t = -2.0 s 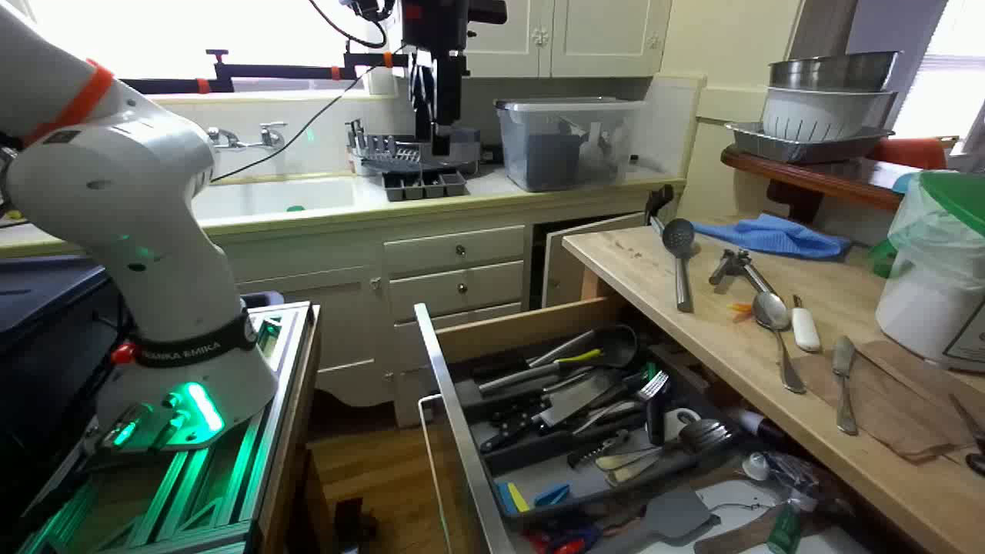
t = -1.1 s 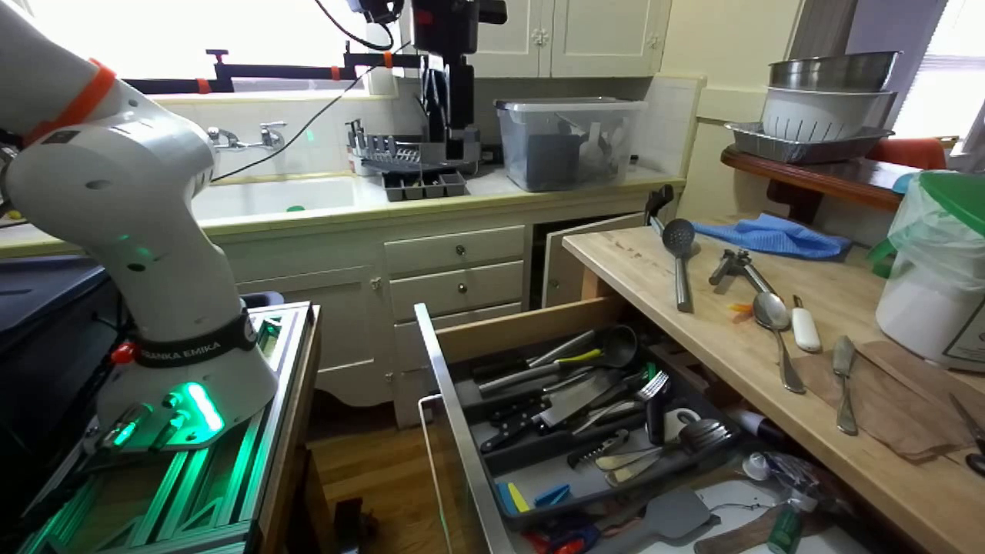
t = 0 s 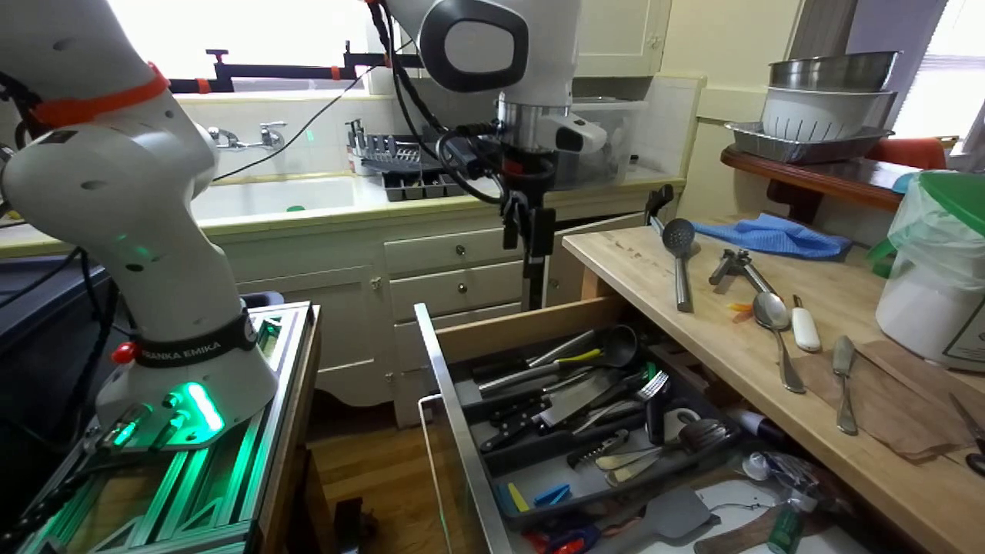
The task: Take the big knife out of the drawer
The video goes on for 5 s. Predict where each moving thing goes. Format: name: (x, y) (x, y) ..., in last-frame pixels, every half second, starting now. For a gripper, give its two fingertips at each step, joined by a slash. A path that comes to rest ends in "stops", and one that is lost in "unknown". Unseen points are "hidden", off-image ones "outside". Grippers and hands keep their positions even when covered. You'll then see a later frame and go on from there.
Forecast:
gripper: (530, 276)/(510, 250) (528, 313)/(508, 283) (529, 309)/(509, 280) (528, 328)/(507, 299) (526, 367)/(503, 334) (540, 393)/(513, 358) (543, 391)/(516, 358) (541, 408)/(518, 379) (539, 420)/(529, 406) (538, 426)/(527, 411) (540, 430)/(529, 415)

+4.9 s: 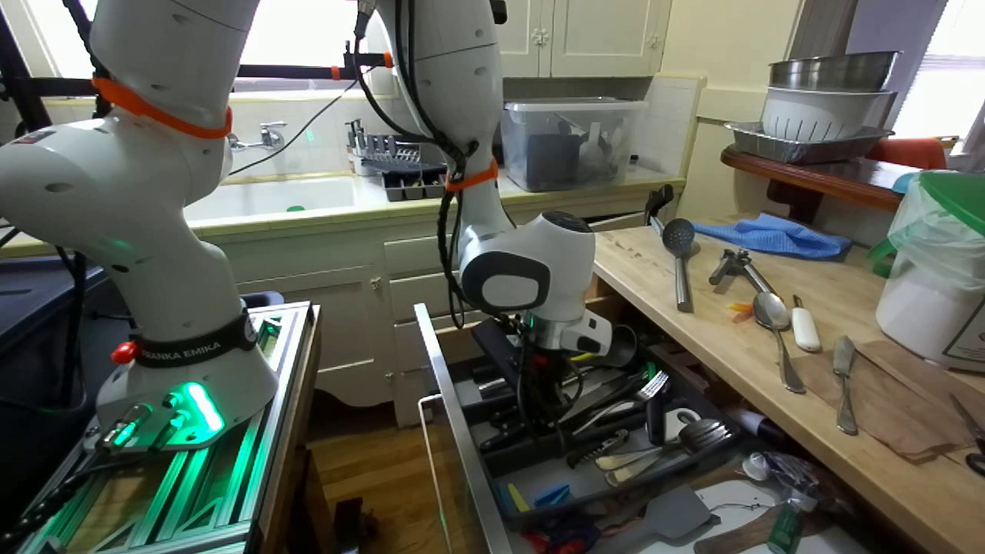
large chef's knife with black handle: (560, 406) (560, 406) (558, 402) (556, 397) (554, 391) (555, 381) (555, 371) (556, 363) (556, 360) (556, 356) (560, 344)
gripper: (539, 428)/(528, 413) (536, 439)/(526, 426) (528, 440)/(522, 431) (532, 427)/(526, 419) (531, 400)/(526, 392) (531, 384)/(526, 376) (528, 373)/(523, 365) (523, 365)/(518, 358) (522, 361)/(518, 354) (531, 357)/(526, 350) (533, 356)/(528, 349)

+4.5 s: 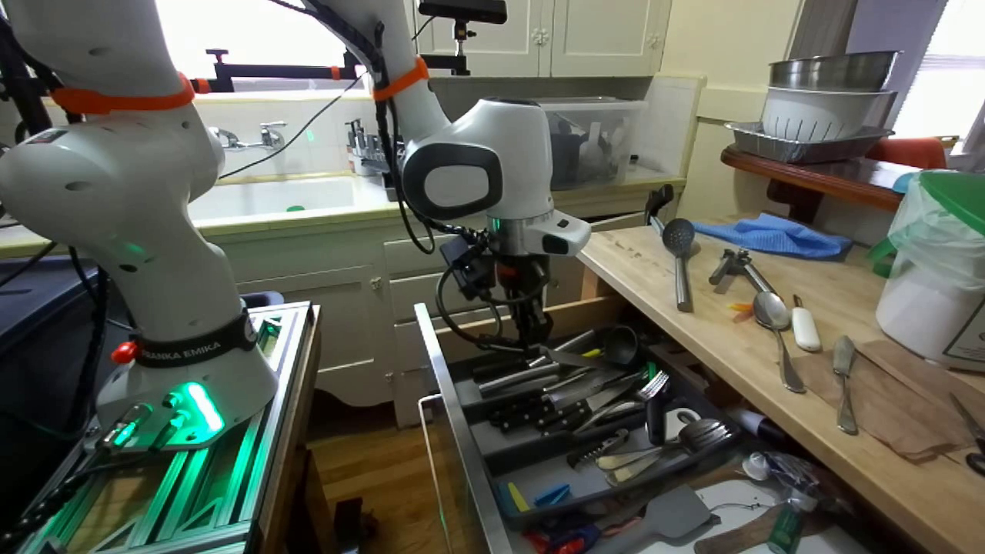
large chef's knife with black handle: (556, 356) (561, 343) (566, 330) (572, 319) (577, 322) (579, 322) (584, 316) (590, 309) (596, 303) (589, 289) (583, 275)
gripper: (532, 356)/(527, 349) (531, 357)/(527, 350) (523, 338)/(518, 332) (540, 316)/(537, 310) (539, 314)/(539, 306) (538, 310)/(540, 302) (544, 304)/(546, 297) (548, 298)/(549, 292) (551, 294)/(551, 289) (556, 283)/(555, 279) (554, 272)/(551, 269)

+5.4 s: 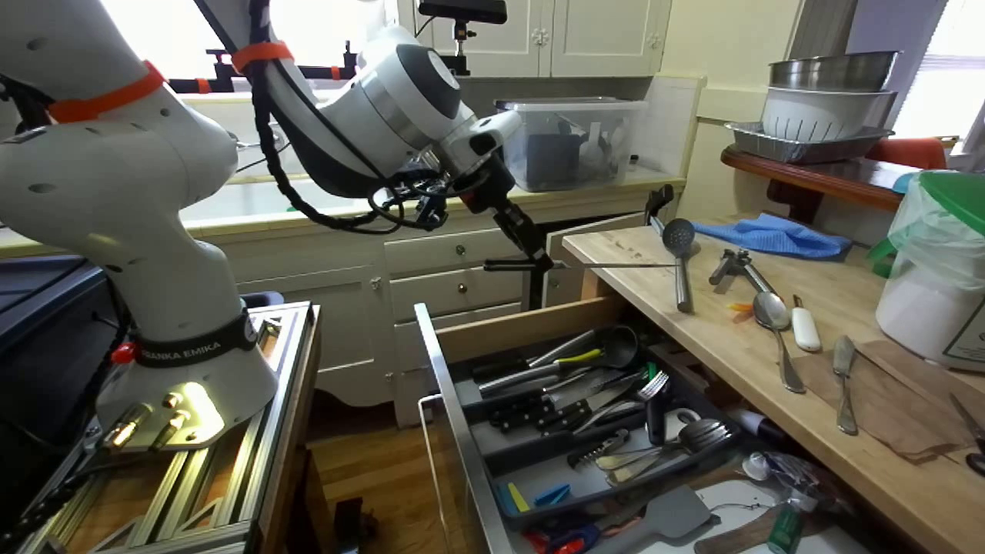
large chef's knife with black handle: (577, 266) (574, 258) (579, 245) (583, 229) (589, 222) (597, 211) (607, 195) (615, 179) (613, 208) (610, 248) (607, 258)
gripper: (548, 268)/(543, 265) (549, 262)/(543, 261) (557, 249)/(549, 249) (576, 232)/(567, 233) (594, 219)/(584, 221) (595, 220)/(585, 222) (608, 207)/(598, 209) (619, 177)/(608, 181) (625, 193)/(614, 197) (610, 254)/(598, 256) (600, 267)/(589, 269)

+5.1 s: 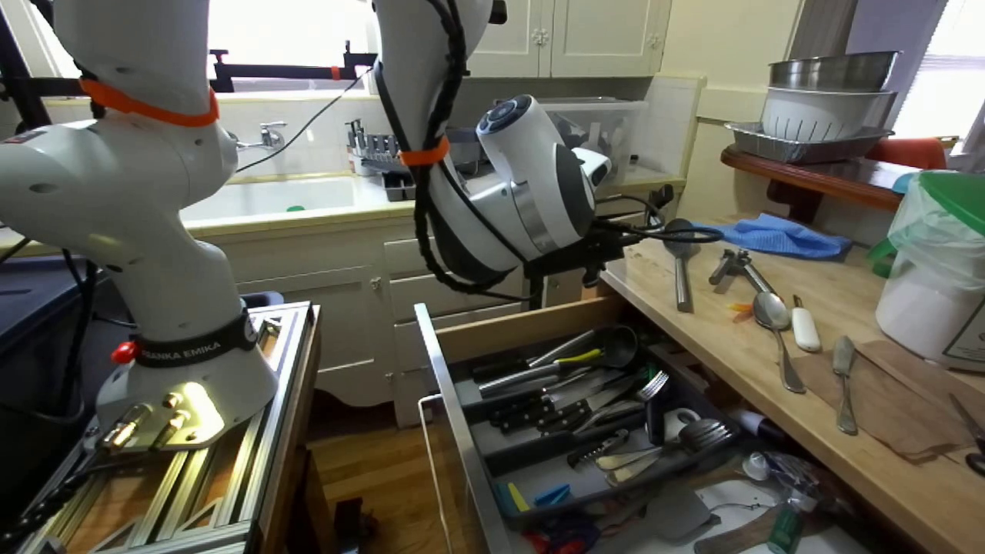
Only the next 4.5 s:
large chef's knife with black handle: (606, 259) (614, 253) (619, 249) (624, 251) (627, 256) stops
gripper: (600, 266)/(590, 268) (610, 260)/(599, 263) (622, 254)/(612, 258) (628, 259)/(618, 262) (630, 264)/(621, 267) (633, 264)/(623, 267) (634, 263)/(624, 267) (634, 263)/(623, 267) (639, 258)/(619, 265) (635, 208)/(594, 224)

